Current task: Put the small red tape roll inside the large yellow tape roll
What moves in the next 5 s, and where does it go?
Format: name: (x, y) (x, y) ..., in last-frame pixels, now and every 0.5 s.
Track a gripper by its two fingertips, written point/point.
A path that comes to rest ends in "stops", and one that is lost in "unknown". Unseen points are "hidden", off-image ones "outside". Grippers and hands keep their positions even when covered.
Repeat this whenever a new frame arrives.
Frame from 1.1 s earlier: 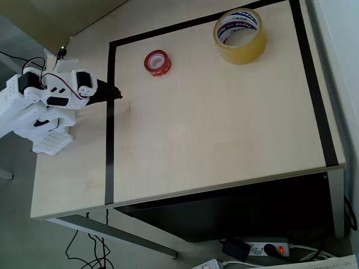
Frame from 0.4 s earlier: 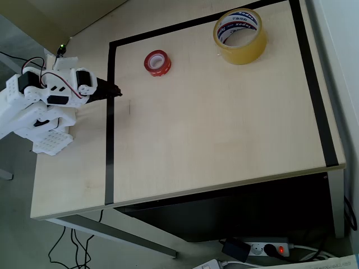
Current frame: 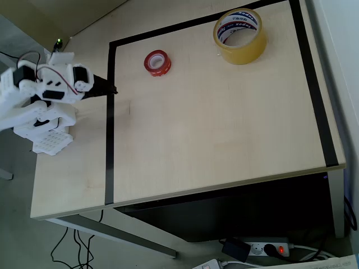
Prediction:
small red tape roll: (158, 63) (158, 63) (158, 63) (158, 63) (154, 66) (157, 54) (178, 17) (201, 8) (211, 11) (226, 33) (237, 40)
gripper: (117, 90)/(117, 90) (134, 72)/(134, 72) (136, 69)/(151, 54) (135, 77)/(149, 63) (140, 79)/(152, 66) (151, 70)/(154, 66) (177, 32)/(179, 27) (201, 23)/(203, 18) (212, 25)/(213, 21) (217, 41)/(223, 29) (195, 53)/(197, 51)

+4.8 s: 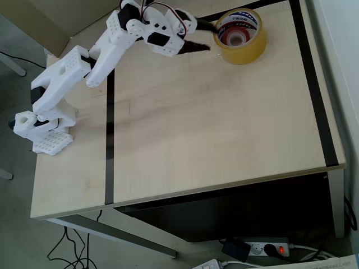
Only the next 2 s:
gripper: (213, 46)/(221, 33) (163, 45)/(163, 45) (136, 67)/(136, 67) (126, 101)/(126, 101) (122, 104)/(122, 104)

